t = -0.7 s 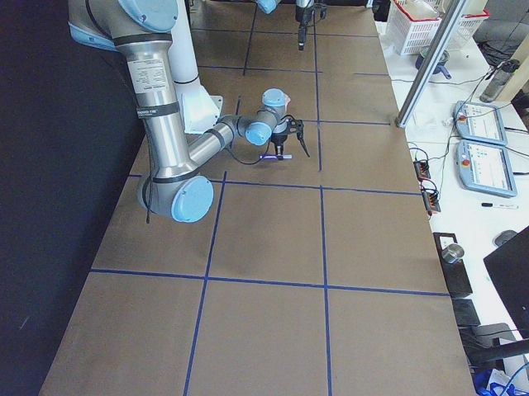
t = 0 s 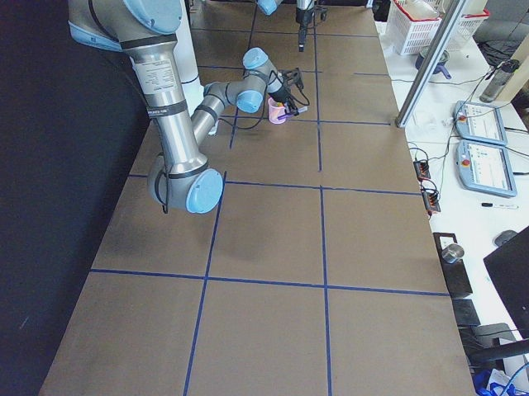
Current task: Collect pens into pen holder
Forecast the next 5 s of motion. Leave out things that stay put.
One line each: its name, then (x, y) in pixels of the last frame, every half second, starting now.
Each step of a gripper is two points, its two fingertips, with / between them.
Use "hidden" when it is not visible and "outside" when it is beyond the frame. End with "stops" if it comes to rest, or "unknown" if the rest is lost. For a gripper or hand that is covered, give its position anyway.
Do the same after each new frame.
purple pen: (293, 113) (290, 102) (287, 90) (284, 95) (282, 100) stops
robot's left gripper: (303, 45)/(301, 53) (303, 47)/(301, 55) (303, 47)/(300, 55) (303, 47)/(300, 55) (302, 47)/(300, 55) (302, 47)/(300, 55) (302, 47)/(300, 55) (303, 45)/(300, 53) (308, 38)/(304, 46) (316, 17)/(311, 25) outside/(309, 7)
robot's right gripper: (296, 112)/(297, 116) (293, 93)/(293, 96) (290, 88)/(290, 91) (289, 93)/(289, 95) (286, 93)/(286, 97) (283, 86)/(284, 99) (287, 81)/(287, 95) (293, 91)/(292, 105) (307, 105)/(308, 120) (318, 141)/(324, 159) (303, 201)/(313, 224)

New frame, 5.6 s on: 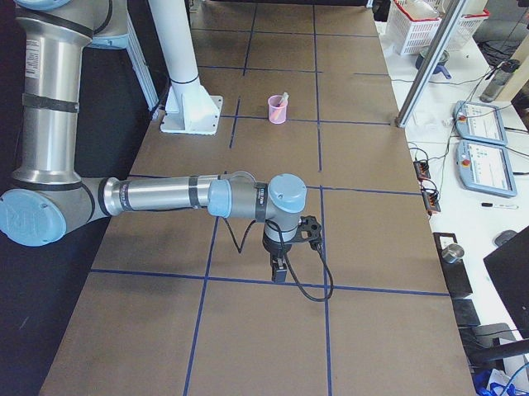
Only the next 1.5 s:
robot's right gripper: (271, 249)/(276, 277) (267, 255)/(271, 284) stops

